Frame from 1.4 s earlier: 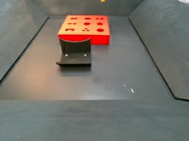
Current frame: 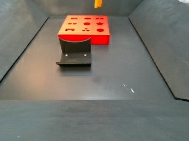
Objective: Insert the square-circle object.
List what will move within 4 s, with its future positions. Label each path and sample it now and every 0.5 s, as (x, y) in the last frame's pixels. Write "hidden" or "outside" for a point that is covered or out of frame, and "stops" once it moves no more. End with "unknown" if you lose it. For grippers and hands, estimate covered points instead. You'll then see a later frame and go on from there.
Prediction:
yellow square-circle peg: (98, 3) (98, 4) (97, 5) (97, 6) (98, 6) (100, 8) (101, 8) (100, 9) (100, 10)

